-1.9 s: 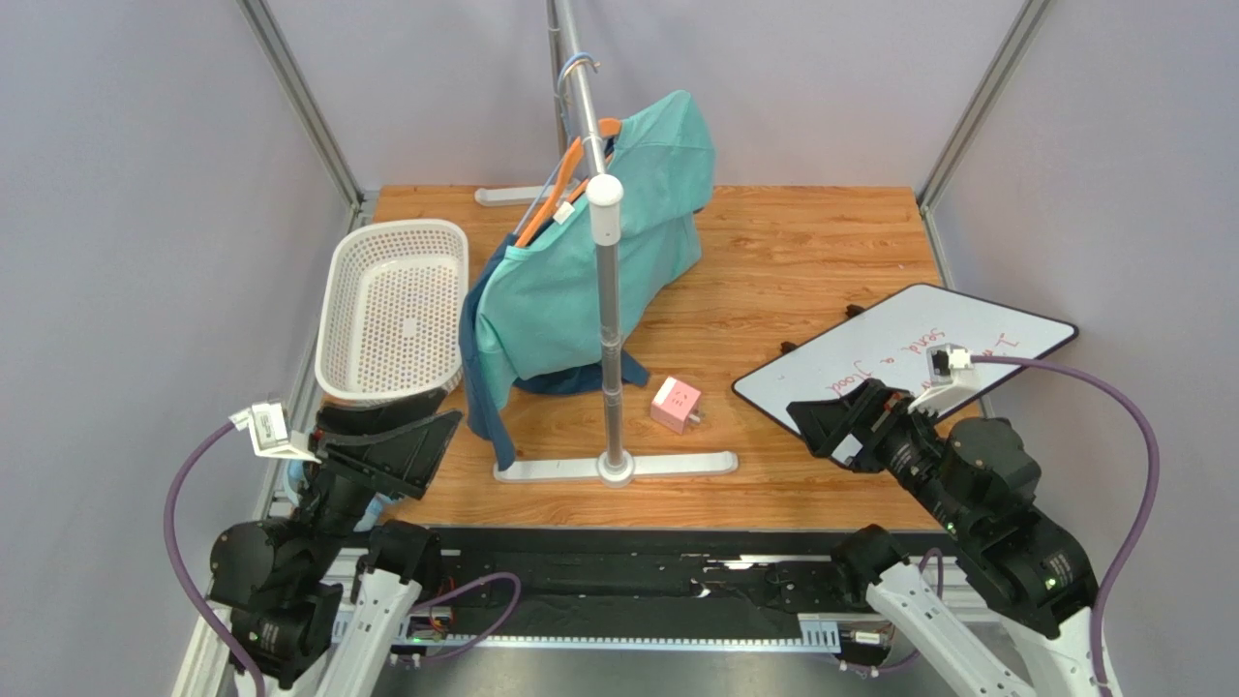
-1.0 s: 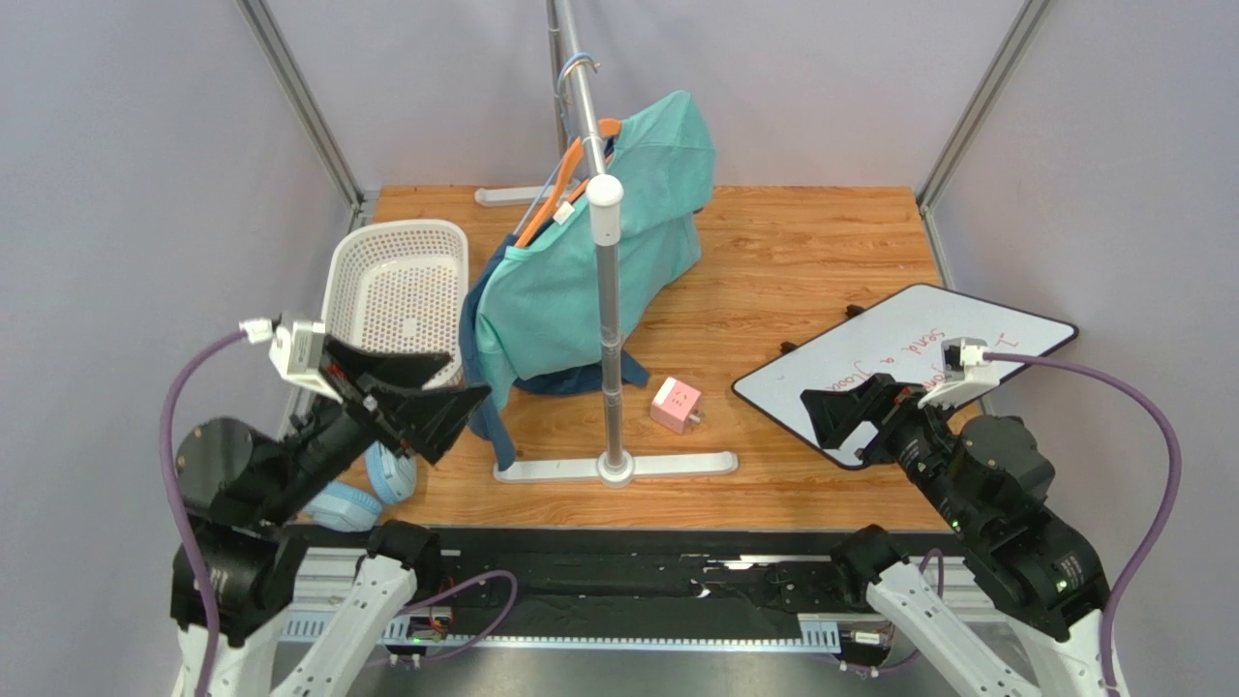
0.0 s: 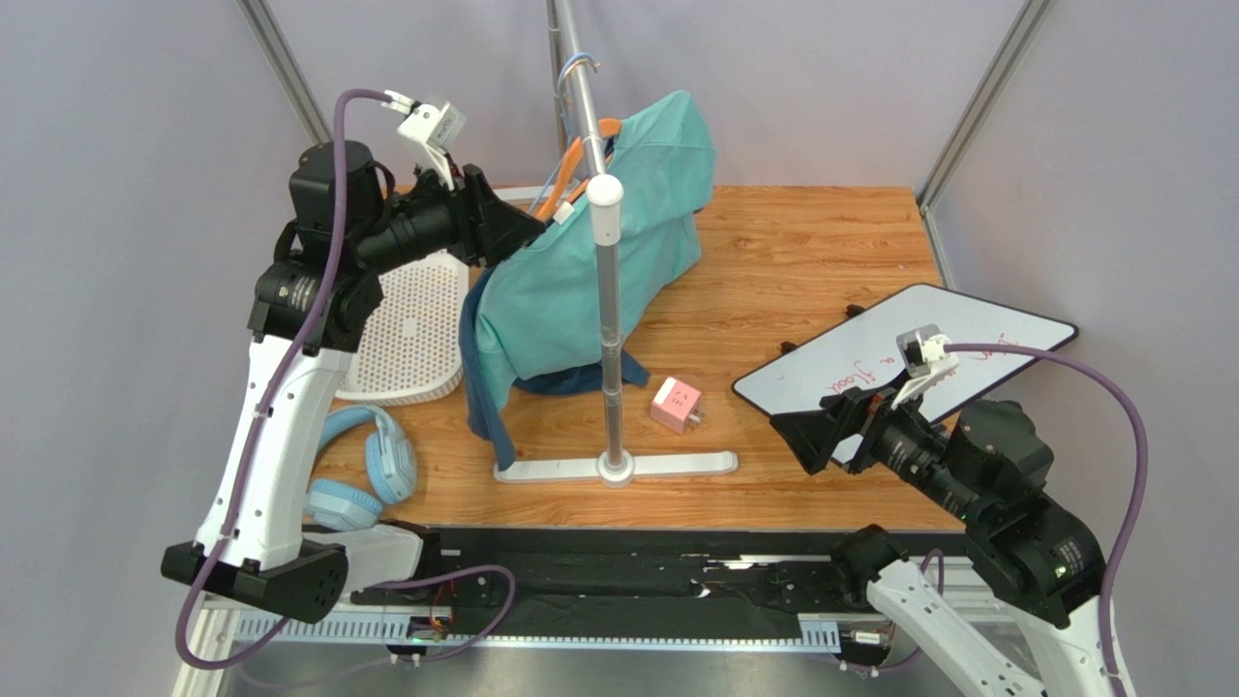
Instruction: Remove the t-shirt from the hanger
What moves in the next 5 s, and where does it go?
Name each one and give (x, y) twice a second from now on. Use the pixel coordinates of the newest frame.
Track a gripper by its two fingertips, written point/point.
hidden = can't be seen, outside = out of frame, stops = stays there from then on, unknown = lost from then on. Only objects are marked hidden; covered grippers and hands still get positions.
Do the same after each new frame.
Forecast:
teal t-shirt: (596, 261) (596, 261) (596, 261) (601, 256) (583, 246) (577, 307) (598, 344) (619, 360) stops
orange plastic hanger: (577, 178) (579, 178) (581, 178) (585, 170) (555, 159) (533, 251) (579, 280) (620, 290) (637, 285) (637, 279) (638, 272)
navy t-shirt: (561, 294) (561, 294) (560, 294) (558, 293) (561, 294) (558, 285) (563, 275) (572, 268) stops
robot's left gripper: (527, 215)/(544, 224) (540, 222)/(546, 226) (552, 229)/(558, 231) (553, 227)/(553, 227) (521, 227)/(521, 227) (490, 330)/(490, 330) (541, 344)/(541, 344) (584, 333)/(584, 333) (600, 329)/(600, 329) stops
robot's right gripper: (772, 417)/(820, 398) (772, 418)/(819, 399) (772, 420)/(819, 400) (772, 420)/(820, 400) (772, 420)/(820, 400) (763, 419)/(810, 402) (726, 374)/(772, 361) (699, 285)/(743, 278) (645, 269)/(682, 267) (610, 272)/(632, 281) (604, 265)/(611, 269)

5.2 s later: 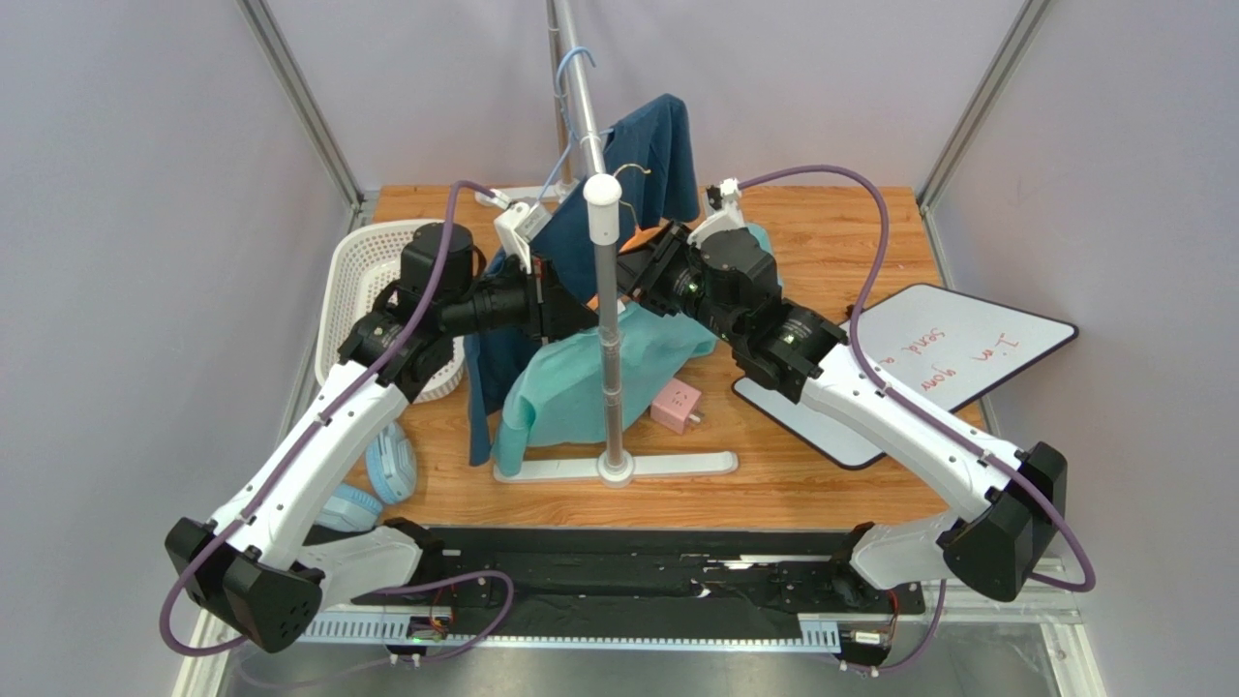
teal t-shirt: (629, 356) (635, 355) (627, 356) (625, 357) (622, 358) (621, 359) (618, 361) (600, 362) (596, 365) (598, 376) (602, 377)
orange plastic hanger: (639, 267) (647, 272) (652, 263) (664, 260) (676, 258) (675, 259) (650, 265) (589, 287) (577, 290) (578, 302) (575, 310)
robot's left gripper: (598, 317)/(600, 318) (540, 353)/(563, 367) (537, 396)/(551, 403) (537, 399)/(537, 399) (483, 388)/(483, 388) (479, 390)/(479, 390) (483, 387)/(483, 387) (500, 334)/(500, 334) (486, 332)/(507, 332) (467, 360)/(494, 374) (540, 360)/(547, 364)
robot's right gripper: (604, 263)/(609, 266) (619, 268)/(624, 272) (624, 257)/(628, 261) (632, 251)/(637, 254) (662, 243)/(665, 248) (674, 236)/(677, 242) (662, 219)/(664, 224) (578, 243)/(581, 246) (566, 238)/(568, 242) (565, 246)/(568, 249) (560, 254)/(563, 257)

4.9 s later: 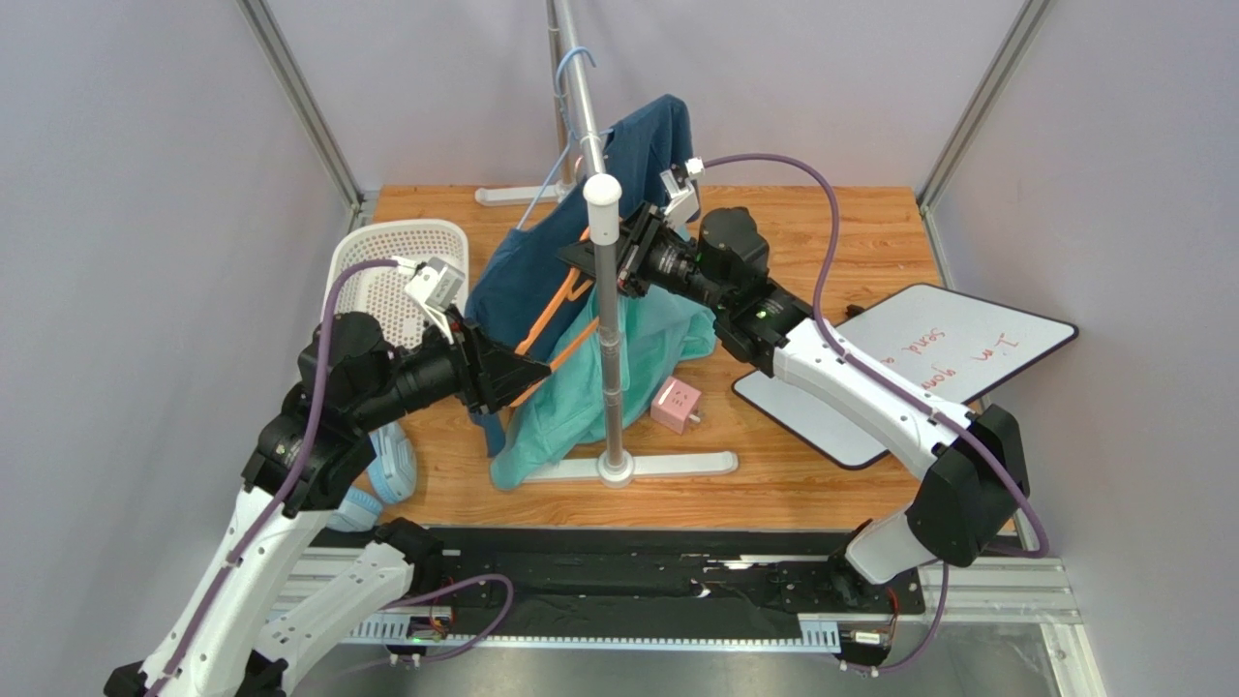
orange plastic hanger: (575, 310) (573, 316) (565, 321) (556, 325) (531, 329) (487, 330) (473, 310) (455, 283) (394, 201) (456, 114) (531, 78)
robot's left gripper: (537, 358)/(549, 365) (525, 359)/(525, 359) (515, 361)/(515, 361) (505, 366)/(505, 366) (458, 381)/(458, 381) (408, 413)/(408, 413) (412, 374)/(412, 374) (357, 400)/(357, 400) (281, 372)/(281, 372) (432, 165)/(432, 165) (456, 121)/(456, 121)
robot's right gripper: (561, 253)/(564, 256) (557, 260)/(563, 265) (586, 288)/(620, 290) (621, 284)/(641, 282) (649, 271)/(649, 271) (637, 263)/(671, 267) (652, 269)/(688, 272) (659, 276)/(696, 279) (669, 279)/(707, 281) (683, 283)/(724, 282) (686, 286)/(728, 283)

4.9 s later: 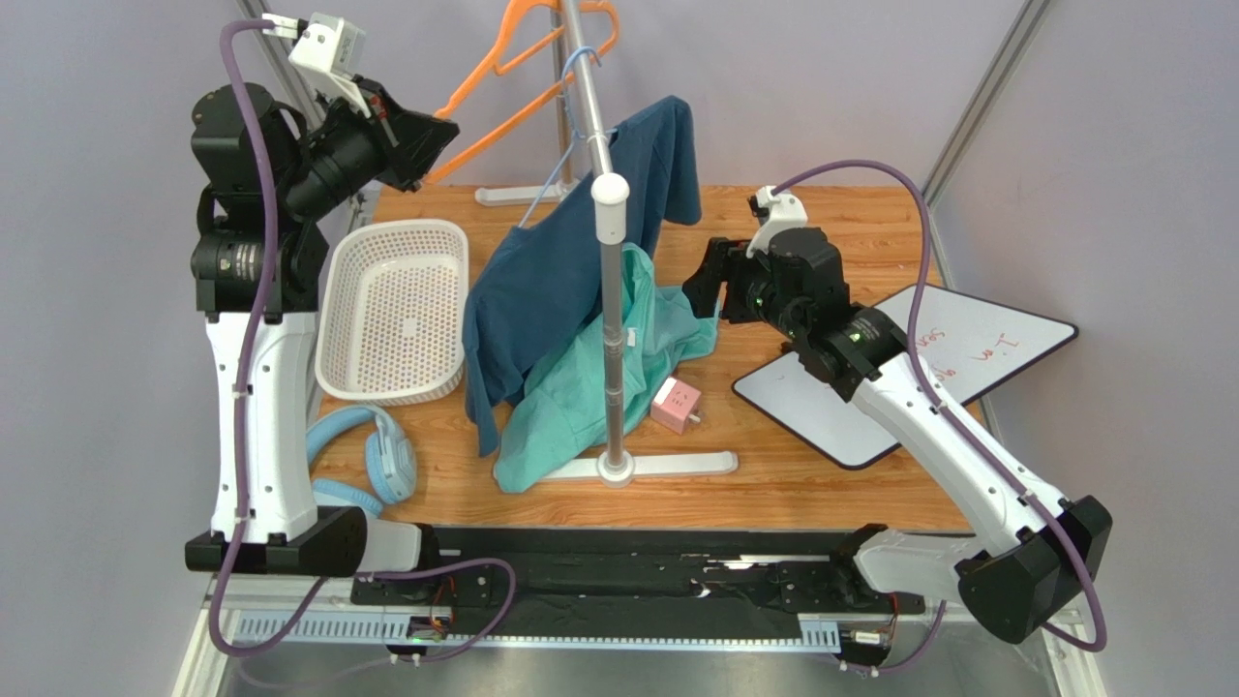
orange plastic hanger: (529, 77) (550, 81) (550, 91) (555, 87) (557, 91) (569, 89) (560, 85) (573, 84) (563, 76) (570, 81) (562, 89)
robot's left gripper: (454, 124)/(454, 124) (475, 108)/(475, 108) (477, 119)/(477, 119) (416, 156)/(457, 152) (473, 346)/(490, 357) (531, 417)/(549, 418) (536, 421)/(555, 418) (541, 421)/(560, 417) (549, 403)/(570, 397) (547, 365)/(574, 375) (547, 363)/(575, 375)
robot's right gripper: (687, 286)/(728, 283) (685, 288)/(727, 284) (683, 289)/(724, 285) (683, 293)/(724, 290) (696, 324)/(734, 323) (682, 336)/(718, 336) (626, 370)/(663, 367) (608, 359)/(618, 357) (587, 348)/(587, 348) (578, 338)/(578, 338) (565, 342)/(565, 342)

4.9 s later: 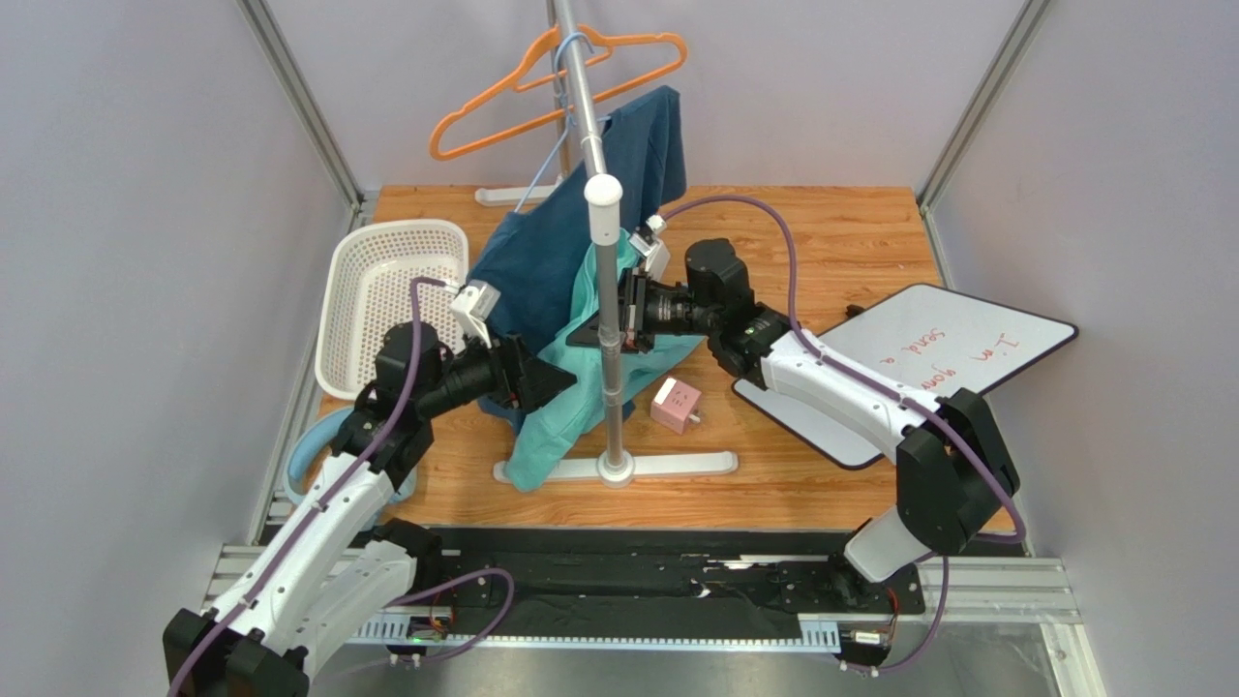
teal t-shirt: (600, 362) (602, 360) (591, 364) (537, 380) (420, 404) (351, 266) (399, 291) (399, 337) (397, 341) (397, 333) (401, 329)
navy t-shirt: (577, 256) (583, 252) (575, 252) (571, 255) (558, 268) (548, 269) (561, 269) stops
robot's left gripper: (546, 365)/(574, 376) (562, 361)/(578, 370) (553, 371)/(553, 371) (495, 405)/(495, 405) (349, 335)/(349, 335) (272, 141)/(272, 141) (351, 206)/(351, 206) (393, 298)/(393, 298) (405, 288)/(425, 273) (389, 300)/(398, 292) (404, 379)/(407, 376)
robot's right gripper: (568, 339)/(568, 339) (553, 344)/(553, 344) (553, 341)/(573, 347) (611, 324)/(646, 330) (620, 333)/(655, 336) (618, 348)/(651, 349) (627, 360)/(660, 358) (640, 383)/(672, 381) (647, 402)/(679, 400) (663, 415)/(694, 410) (666, 419)/(698, 414)

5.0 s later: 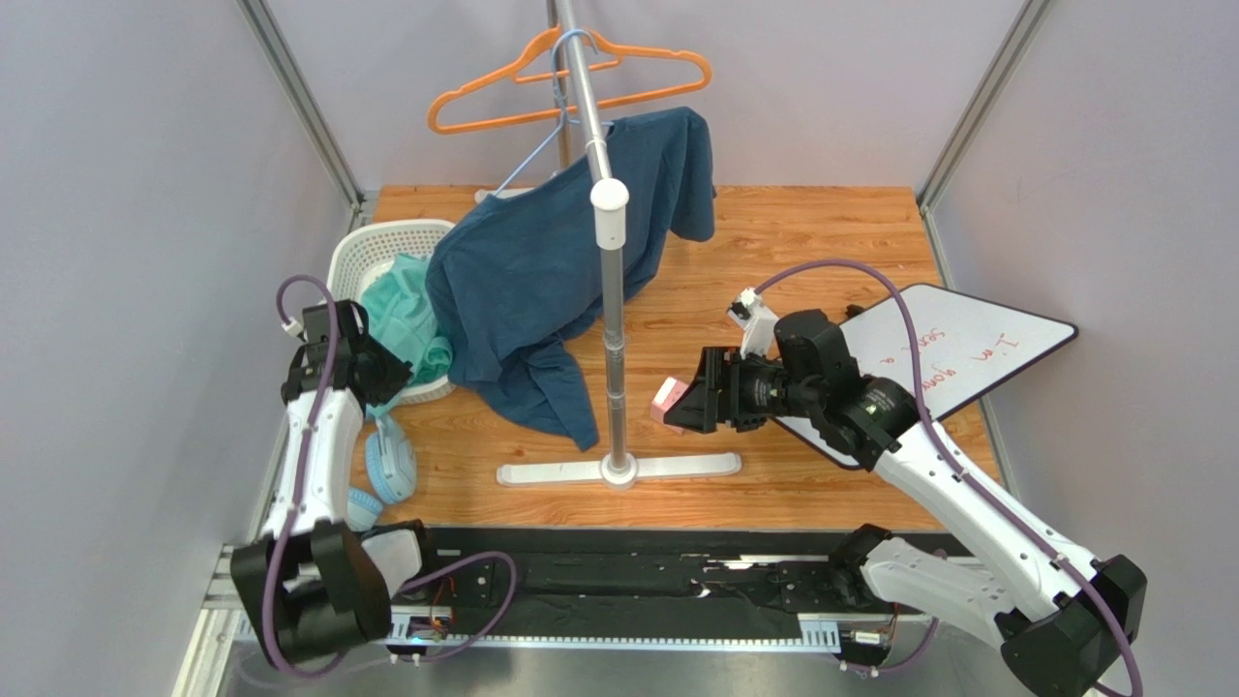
robot's left gripper: (404, 380)/(406, 378) (395, 319)/(398, 315) (393, 315)/(409, 292) (384, 277)/(407, 265) (420, 209)/(448, 222) (479, 158)/(508, 171) (516, 147)/(539, 162) (548, 151)/(558, 159) (563, 139)/(563, 139) (573, 152)/(573, 152) (565, 133)/(565, 133)
robot's right gripper: (666, 418)/(698, 414) (656, 416)/(690, 415) (659, 414)/(694, 411) (670, 397)/(708, 392) (673, 385)/(709, 377) (675, 377)/(710, 370) (661, 357)/(697, 350) (657, 350)/(694, 343) (659, 347)/(696, 340) (664, 342)/(701, 334) (669, 342)/(705, 334)

